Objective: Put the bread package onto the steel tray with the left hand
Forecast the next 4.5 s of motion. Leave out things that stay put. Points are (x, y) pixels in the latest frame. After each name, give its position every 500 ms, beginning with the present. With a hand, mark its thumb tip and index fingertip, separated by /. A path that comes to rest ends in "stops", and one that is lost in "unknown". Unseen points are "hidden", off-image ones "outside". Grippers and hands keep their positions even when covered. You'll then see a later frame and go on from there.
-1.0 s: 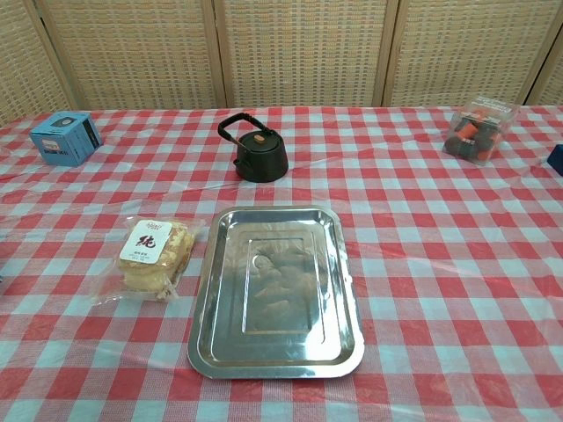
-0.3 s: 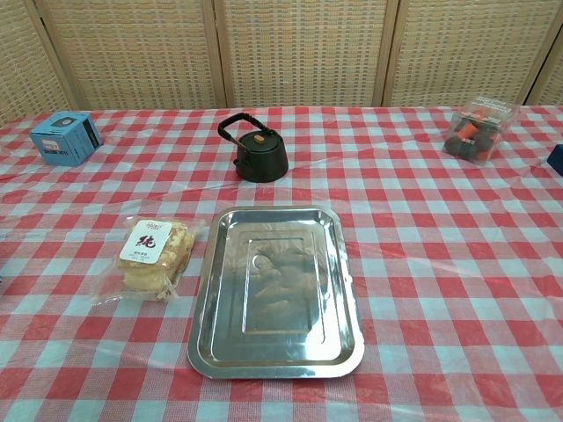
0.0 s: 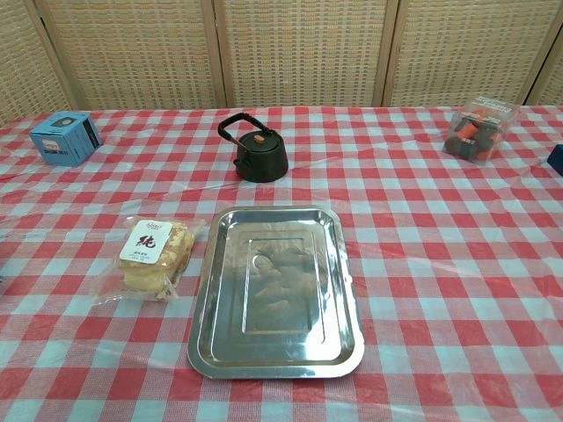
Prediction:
bread in clear plastic package: (153, 258) (153, 258) (153, 258) (153, 258) (151, 257) (154, 207) (230, 219) (267, 261) (267, 272) (267, 272)
left robot hand: outside outside (58, 267)/(125, 172) (118, 293)/(179, 207) (129, 295)/(179, 221) (145, 229)/(173, 171) (219, 241)/(251, 178) (252, 279)/(295, 209) (230, 266)/(269, 169) (64, 197)/(100, 84)

